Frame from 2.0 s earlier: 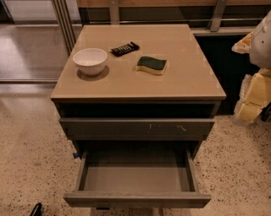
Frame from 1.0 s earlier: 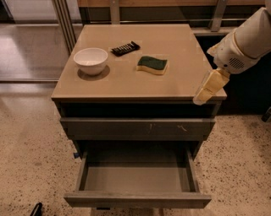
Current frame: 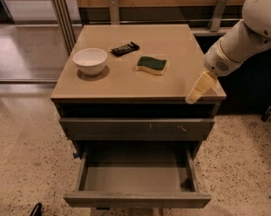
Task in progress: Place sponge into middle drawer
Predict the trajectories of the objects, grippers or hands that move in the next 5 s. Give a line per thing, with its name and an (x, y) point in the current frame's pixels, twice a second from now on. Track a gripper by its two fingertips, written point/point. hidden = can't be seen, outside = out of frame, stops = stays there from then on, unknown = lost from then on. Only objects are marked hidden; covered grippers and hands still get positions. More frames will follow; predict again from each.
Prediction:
robot gripper: (189, 101)/(203, 57) (188, 96)/(207, 58) (180, 83)/(199, 52) (170, 80)/(187, 51) (161, 78)/(177, 51) (153, 76)/(169, 51) (149, 74)/(163, 54) (149, 72)/(160, 57) (149, 70)/(158, 58) (150, 69)/(158, 57) (151, 67)/(158, 57)

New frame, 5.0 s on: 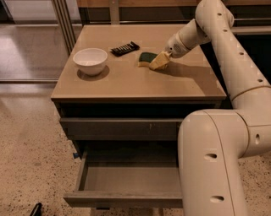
green and yellow sponge: (152, 61) (159, 44) (165, 28) (173, 24) (178, 32) (178, 39) (181, 56) (178, 78) (176, 89) (178, 112) (180, 135)
robot gripper: (151, 67)/(158, 57) (159, 54)/(166, 39) (167, 40)/(174, 22) (175, 40)/(185, 20) (178, 48)/(189, 29) (178, 56)/(189, 34) (179, 74)/(191, 52) (175, 95)/(189, 76) (173, 106)/(187, 88) (175, 127)/(188, 112) (177, 149)/(190, 136)

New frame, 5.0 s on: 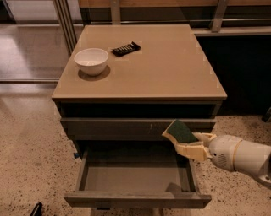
green and yellow sponge: (180, 135) (173, 146) (169, 151) (167, 153) (164, 156) (161, 159) (157, 161) (155, 163) (156, 164) (157, 166) (157, 169)
robot gripper: (177, 149)/(190, 136) (171, 158)/(183, 147) (169, 163)/(180, 153) (166, 165)/(177, 155) (163, 167)/(173, 159) (159, 169)/(168, 162) (155, 169)/(164, 163) (153, 170)/(163, 164) (153, 170)/(163, 164) (153, 170)/(163, 164) (150, 171)/(163, 162)

